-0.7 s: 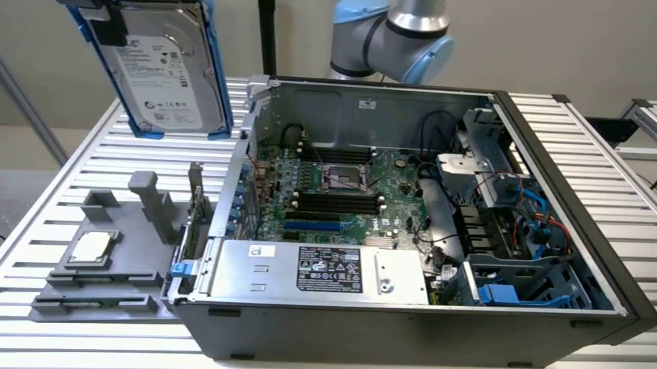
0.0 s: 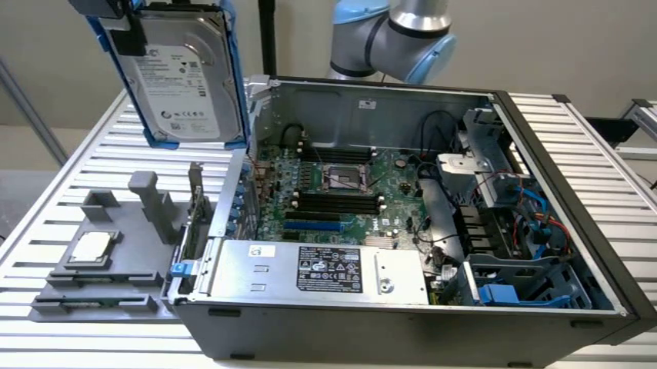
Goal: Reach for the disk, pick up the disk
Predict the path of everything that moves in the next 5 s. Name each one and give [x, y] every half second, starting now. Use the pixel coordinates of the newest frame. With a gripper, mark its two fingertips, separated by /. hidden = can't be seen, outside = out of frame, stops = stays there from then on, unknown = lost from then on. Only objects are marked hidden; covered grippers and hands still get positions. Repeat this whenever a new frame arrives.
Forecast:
hard disk in blue caddy: [179, 75] [190, 83] [206, 89] [228, 95] [252, 100] [278, 106] [304, 111] [330, 116] [359, 122] [389, 127] [418, 132]
gripper: [150, 53]/[143, 68] [159, 61]/[153, 77] [173, 70]/[167, 86] [197, 75]/[193, 92] [222, 80]/[219, 97] [248, 86]/[246, 103] [274, 90]/[273, 108] [301, 94]/[301, 113] [328, 99]/[329, 117] [355, 104]/[358, 123] [383, 109]/[388, 128]

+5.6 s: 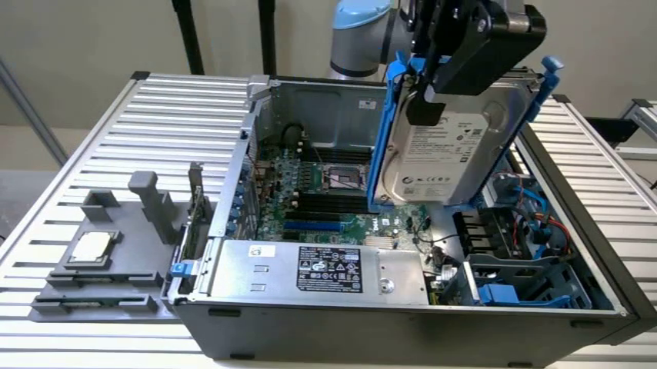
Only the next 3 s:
hard disk in blue caddy: [453, 139] [475, 146] [498, 154] [521, 161] [544, 168] [565, 174] [586, 180]
gripper: [417, 115]/[424, 135] [445, 121]/[453, 142] [470, 129]/[480, 150] [495, 136]/[506, 158] [520, 144]/[533, 166] [547, 151]/[561, 174] [574, 157]/[590, 181]

